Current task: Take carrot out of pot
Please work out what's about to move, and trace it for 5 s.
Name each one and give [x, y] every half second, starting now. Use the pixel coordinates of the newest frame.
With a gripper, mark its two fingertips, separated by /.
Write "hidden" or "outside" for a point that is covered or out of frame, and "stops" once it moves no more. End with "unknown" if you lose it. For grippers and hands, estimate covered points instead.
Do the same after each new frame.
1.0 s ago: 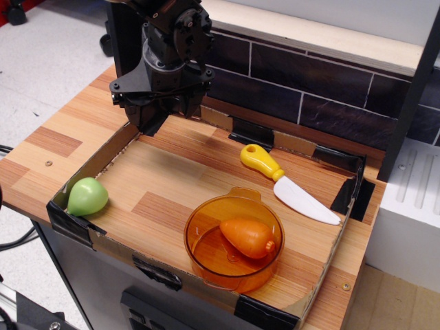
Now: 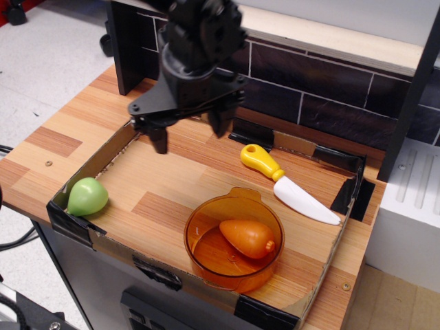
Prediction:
orange toy carrot: [248, 237] [248, 237] [248, 237] [248, 237] [252, 241] [251, 250] [256, 258] [251, 238] [219, 150] [193, 148] [174, 157]
transparent orange pot: [234, 241] [234, 241] [234, 241] [234, 241] [239, 243] [242, 245] [245, 246] stops
black robot gripper: [161, 152]/[221, 136] [192, 194]/[244, 166] [224, 237]/[267, 197] [230, 256]/[272, 214] [231, 273]/[272, 232] [232, 276]/[269, 241] [237, 275]/[265, 247] [232, 253]/[258, 226] [204, 170]/[225, 142] [178, 165]/[195, 141] [159, 171]/[176, 148]

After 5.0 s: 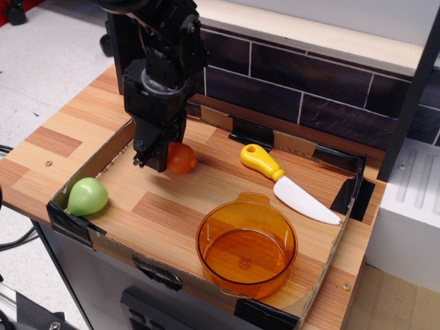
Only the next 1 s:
orange toy carrot: [174, 157] [170, 159] [166, 166]
black robot gripper: [159, 171]/[176, 148] [157, 181]/[184, 143] [161, 163]/[184, 129]

